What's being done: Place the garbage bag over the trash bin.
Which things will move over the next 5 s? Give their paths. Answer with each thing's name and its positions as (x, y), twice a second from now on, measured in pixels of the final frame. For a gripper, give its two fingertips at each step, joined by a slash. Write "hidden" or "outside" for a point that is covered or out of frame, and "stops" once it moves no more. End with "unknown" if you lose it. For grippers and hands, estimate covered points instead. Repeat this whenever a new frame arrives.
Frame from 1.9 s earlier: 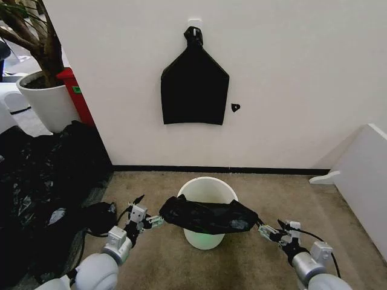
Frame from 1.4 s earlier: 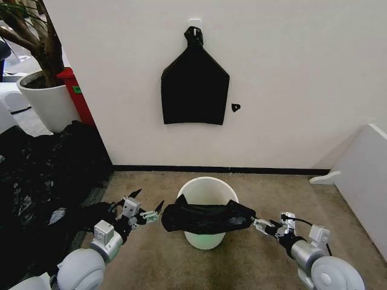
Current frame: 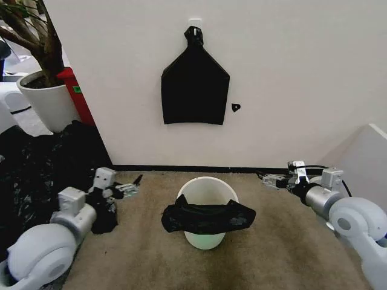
black garbage bag: (207, 217) (207, 217) (207, 217) (207, 217) (207, 217) (207, 214) (205, 208) (203, 198) (206, 202) (205, 205) (203, 209)
white trash bin: (207, 212) (207, 212) (207, 212) (207, 212) (207, 212) (208, 206) (210, 199) (215, 197) (221, 204) (220, 208) (219, 212)
robot's left gripper: (113, 167)/(139, 175) (85, 188)/(115, 194) (72, 194)/(106, 199) (67, 192)/(102, 195) (67, 191)/(102, 194) (64, 192)/(100, 194) (67, 193)/(103, 195) (68, 191)/(104, 193) (70, 196)/(106, 198) (71, 200)/(107, 202) (71, 200)/(107, 202)
robot's right gripper: (278, 168)/(258, 170) (253, 162)/(236, 168) (227, 168)/(213, 177) (221, 175)/(208, 185) (214, 181)/(207, 188) (212, 185)/(211, 186) (225, 177)/(225, 177) (239, 188)/(239, 188) (245, 209)/(245, 209) (243, 217)/(243, 217) (250, 216)/(241, 210)

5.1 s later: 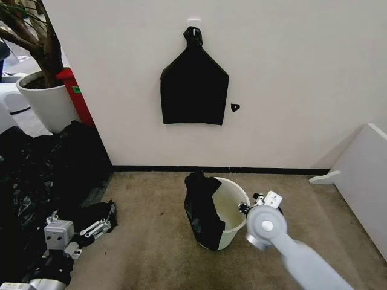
black garbage bag: (203, 210) (203, 210) (203, 210) (203, 210) (203, 210) (206, 208) (210, 205) (211, 202) (215, 204) (212, 203) (210, 203)
robot's left gripper: (71, 199)/(107, 201) (75, 197)/(110, 200) (79, 197)/(114, 201) (80, 198)/(114, 201) (81, 199)/(115, 202) (81, 198)/(115, 201) (84, 199)/(117, 202) (92, 200)/(124, 205) (110, 195)/(138, 205) (108, 197)/(137, 205) (104, 200)/(133, 208)
robot's right gripper: (254, 214)/(242, 206) (259, 188)/(236, 183) (226, 204)/(205, 205) (220, 210)/(201, 213) (216, 212)/(197, 215) (218, 211)/(200, 213) (232, 199)/(213, 200) (240, 193)/(220, 193) (246, 197)/(223, 193) (207, 189)/(184, 190) (205, 197)/(187, 197)

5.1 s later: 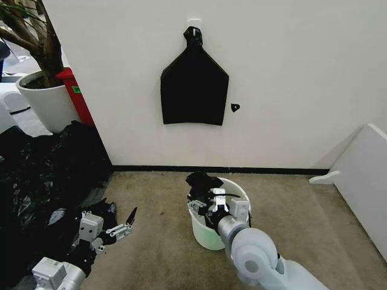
robot's left gripper: (105, 200)/(134, 208) (105, 199)/(133, 208) (105, 200)/(134, 208) (106, 196)/(135, 204) (107, 193)/(135, 200) (134, 196)/(158, 198) (168, 193)/(191, 194) (161, 204)/(184, 207) (155, 209)/(177, 212) (139, 220)/(162, 223) (152, 201)/(174, 202)
robot's right gripper: (209, 196)/(191, 195) (203, 203)/(187, 202) (187, 211)/(170, 213) (182, 220)/(165, 224) (195, 199)/(174, 204) (251, 169)/(228, 170) (258, 177)/(236, 176) (259, 181)/(237, 179) (260, 182)/(237, 180) (263, 185)/(241, 183) (262, 188)/(239, 186)

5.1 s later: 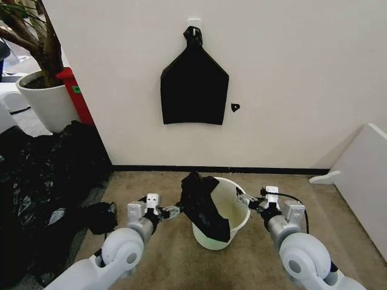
black garbage bag: (204, 207) (204, 207) (204, 207) (204, 207) (204, 207) (204, 207) (203, 207) (205, 205) (208, 202) (210, 199) (210, 198)
robot's left gripper: (157, 202)/(178, 202) (163, 200)/(184, 200) (162, 196)/(183, 196) (168, 195)/(188, 195) (165, 198)/(185, 198) (168, 201)/(187, 200) (167, 203)/(186, 203) (168, 201)/(188, 201) (170, 202)/(190, 202) (169, 204)/(188, 205) (161, 198)/(182, 199)
robot's right gripper: (262, 189)/(239, 187) (262, 192)/(240, 190) (259, 194)/(236, 192) (258, 195)/(236, 193) (258, 196)/(236, 194) (258, 198)/(236, 196) (259, 194)/(236, 192) (232, 197)/(209, 200) (235, 202)/(212, 204) (264, 189)/(241, 191) (267, 189)/(243, 189)

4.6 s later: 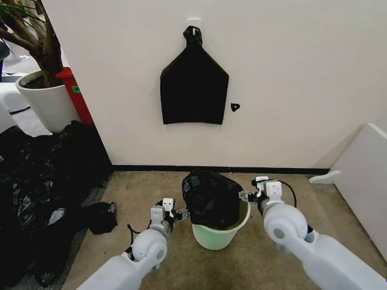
black garbage bag: (211, 198) (209, 198) (207, 199) (206, 200) (206, 200) (206, 200) (206, 200) (206, 200) (207, 201) stops
white trash bin: (219, 213) (212, 214) (208, 214) (208, 214) (208, 214) (208, 214) (208, 214) (208, 214) (209, 215) stops
robot's left gripper: (167, 204)/(187, 205) (159, 197)/(180, 198) (157, 192)/(178, 193) (163, 188)/(185, 189) (167, 192)/(189, 193) (173, 191)/(194, 192) (170, 199)/(191, 200) (175, 192)/(197, 192) (176, 200)/(196, 200) (178, 205)/(194, 204) (184, 206)/(189, 206)
robot's right gripper: (266, 187)/(243, 188) (269, 189)/(245, 189) (264, 192)/(241, 191) (258, 194)/(234, 193) (259, 196)/(234, 196) (260, 198)/(236, 197) (262, 199)/(238, 198) (264, 202)/(240, 201) (267, 205)/(242, 203) (269, 206)/(244, 204) (271, 207)/(246, 204)

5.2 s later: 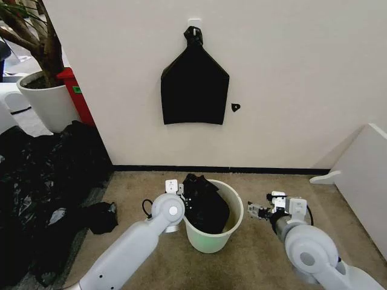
black garbage bag: (205, 204) (213, 186) (220, 171) (226, 171) (228, 171) (232, 171) (230, 171) (216, 170) (204, 168) (206, 168) (210, 170)
white trash bin: (212, 216) (221, 193) (230, 175) (239, 175) (234, 177) (231, 184) (229, 188) (216, 181) (206, 174) (209, 174) (212, 177)
robot's left gripper: (186, 205)/(187, 205) (189, 182)/(189, 182) (199, 164)/(199, 164) (206, 164)/(207, 164) (200, 163)/(200, 163) (198, 165)/(199, 165) (207, 166)/(207, 166) (189, 160)/(189, 160) (175, 165)/(175, 165) (176, 164)/(176, 164) (181, 163)/(181, 163)
robot's right gripper: (275, 204)/(251, 201) (270, 175)/(244, 176) (249, 158)/(224, 169) (252, 155)/(238, 161) (256, 153)/(256, 153) (271, 139)/(270, 139) (272, 147)/(272, 147) (277, 152)/(276, 153) (275, 152)/(257, 155) (266, 156)/(240, 163) (256, 153)/(245, 157)

